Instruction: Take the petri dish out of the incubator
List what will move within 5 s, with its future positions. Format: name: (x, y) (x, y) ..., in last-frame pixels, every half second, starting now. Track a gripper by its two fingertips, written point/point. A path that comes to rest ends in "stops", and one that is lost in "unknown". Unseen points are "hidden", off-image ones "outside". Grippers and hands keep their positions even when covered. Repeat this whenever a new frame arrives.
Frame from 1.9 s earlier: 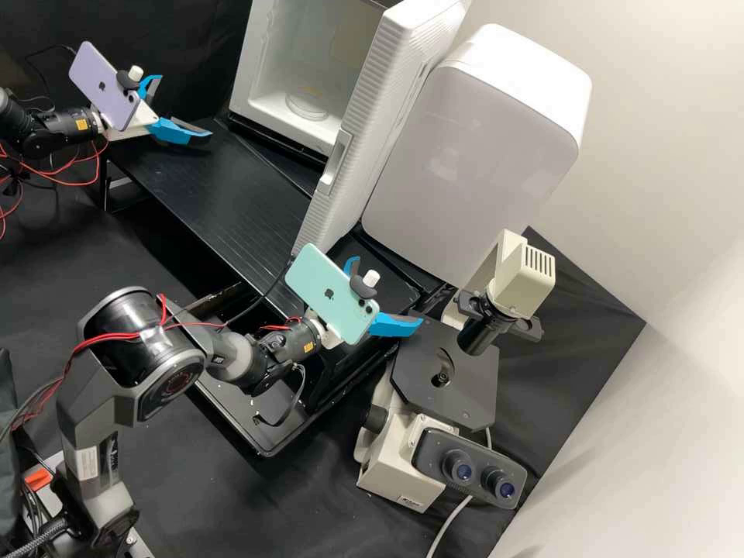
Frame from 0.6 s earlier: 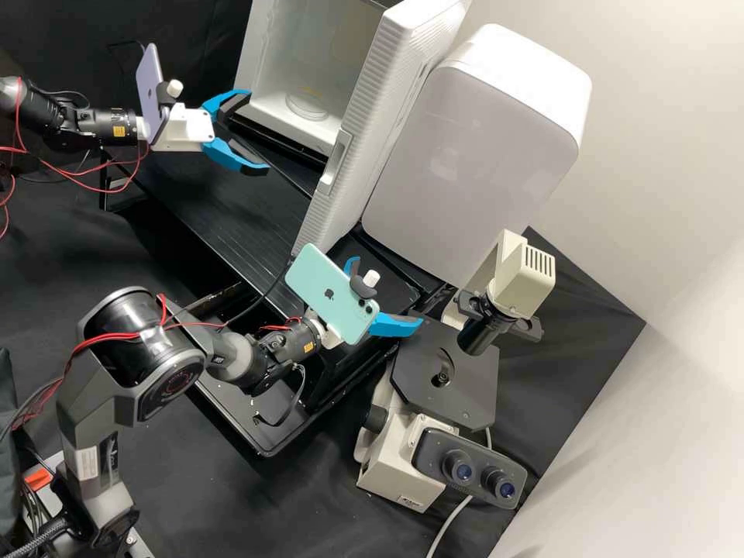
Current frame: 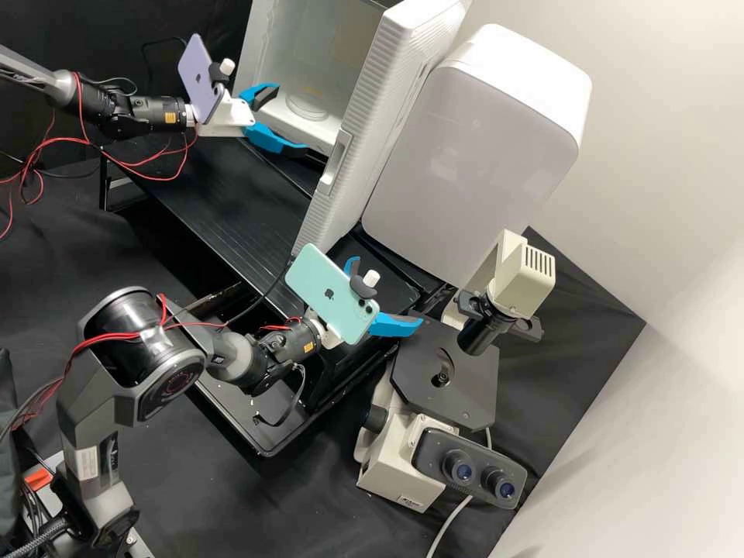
robot's left gripper: (298, 148)/(269, 92) (307, 124)/(267, 76) (319, 119)/(273, 77) (322, 123)/(273, 89) (319, 120)/(266, 87) (317, 130)/(263, 86) (319, 128)/(263, 85) (322, 131)/(267, 90) (324, 131)/(269, 90) (327, 132)/(272, 91) (314, 122)/(291, 104)

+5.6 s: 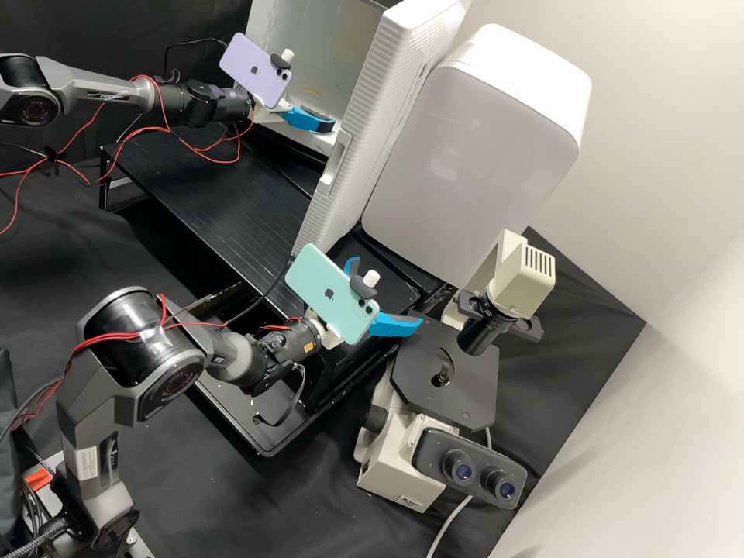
clear petri dish: (308, 105) (308, 105) (308, 105) (308, 105) (308, 105) (309, 105) (310, 105) (310, 105) (305, 109) (288, 131) (271, 153)
robot's left gripper: (314, 122)/(291, 104) (314, 122)/(291, 104) (314, 122)/(291, 104) (314, 122)/(291, 104) (315, 122)/(292, 104) (316, 122)/(292, 104) (316, 123)/(293, 105) (316, 123)/(293, 105) (316, 123)/(293, 104) (309, 153)/(295, 127) (279, 170)/(269, 143)

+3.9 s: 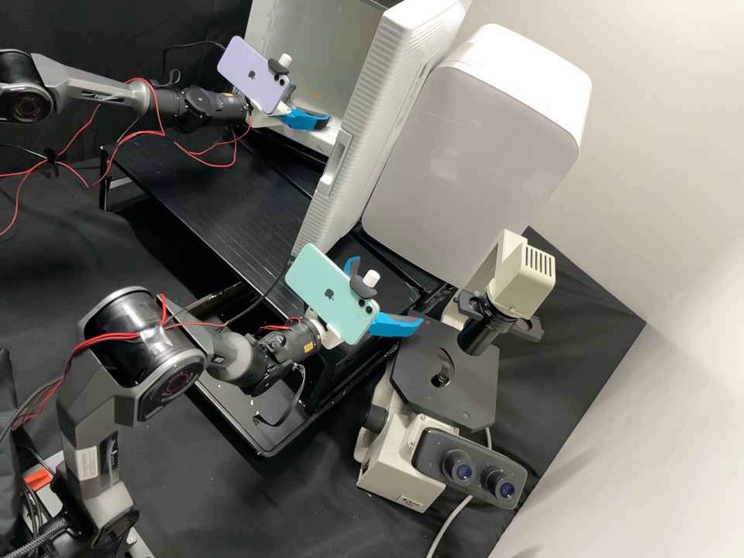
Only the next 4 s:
clear petri dish: (308, 105) (291, 127) (274, 149) (257, 171) (242, 193) (238, 203) (239, 205) stops
robot's left gripper: (316, 124)/(293, 105) (314, 147)/(298, 122) (286, 167)/(275, 141) (256, 182)/(248, 156) (239, 204)/(235, 177) (235, 211)/(231, 187) (233, 232)/(224, 178) (233, 233)/(224, 179) (232, 234)/(226, 167)

